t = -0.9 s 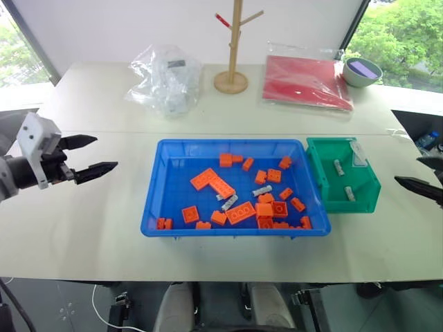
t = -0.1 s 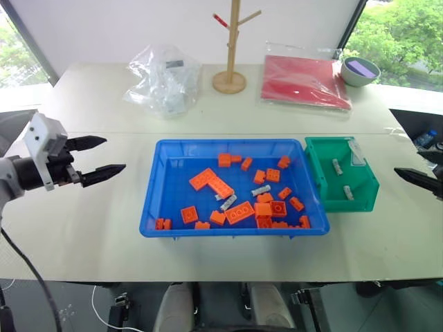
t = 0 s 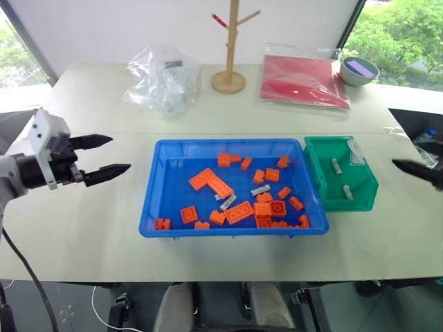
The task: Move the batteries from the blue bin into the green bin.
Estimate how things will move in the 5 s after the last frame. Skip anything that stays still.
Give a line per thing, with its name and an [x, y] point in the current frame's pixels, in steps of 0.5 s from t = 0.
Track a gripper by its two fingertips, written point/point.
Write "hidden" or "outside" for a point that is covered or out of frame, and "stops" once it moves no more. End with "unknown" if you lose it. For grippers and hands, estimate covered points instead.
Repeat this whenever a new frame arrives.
grey battery: [224, 194] [224, 194] [224, 194] [224, 194] [224, 194] [224, 194] [224, 194] [245, 186] [299, 166] [334, 177] [334, 174]
grey battery: [228, 202] [228, 202] [228, 202] [228, 202] [228, 202] [228, 202] [232, 203] [237, 203] stops
long orange brick: [221, 187] [221, 187] [221, 187] [219, 185] [194, 179] [176, 194] [173, 200] stops
left gripper: [113, 139]/[132, 165] [166, 172]/[168, 211] [173, 167]/[176, 202] [176, 162]/[179, 199] [179, 162]/[183, 199] [182, 164]/[186, 200] [185, 162]/[188, 198] [188, 158]/[191, 195] [192, 154]/[196, 190] [198, 149]/[202, 184] [196, 152]/[202, 186]
right gripper: [414, 142]/[392, 160] [268, 124]/[255, 149] [226, 173]/[213, 190] [224, 174]/[213, 190] [199, 171]/[190, 185] [211, 162]/[204, 184] [224, 178]/[219, 196] [248, 181]/[244, 192] [303, 160]/[295, 169] [350, 148]/[330, 161] [266, 153]/[259, 178]

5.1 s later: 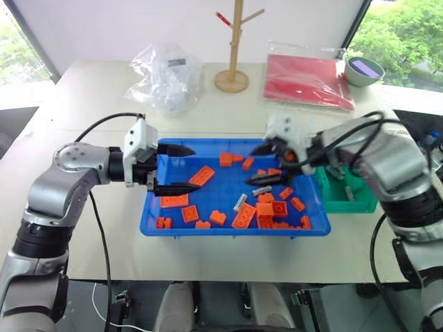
grey battery: [239, 203] [239, 202] [255, 195] [295, 177] [336, 159] hidden hidden hidden hidden hidden hidden
grey battery: [260, 190] hidden hidden hidden [261, 189] [261, 189] [262, 189] [262, 189] [284, 189] [318, 189] [337, 187]
left gripper: [196, 153]/[201, 187] [195, 155]/[200, 190] [196, 154]/[201, 190] [198, 153]/[203, 188] [200, 152]/[205, 186] [201, 150]/[206, 184] [200, 150]/[205, 184] [199, 149]/[204, 184] [192, 146]/[198, 180] [182, 140]/[188, 172] [161, 131]/[170, 160]
right gripper: [249, 154]/[244, 182] [244, 180]/[234, 204] [258, 186]/[248, 207] [300, 169]/[286, 186] [342, 152]/[325, 166] [334, 155]/[313, 171] [302, 165]/[283, 182] [270, 175]/[252, 193] [288, 174]/[273, 190] [328, 163]/[311, 185] [374, 151]/[356, 179]

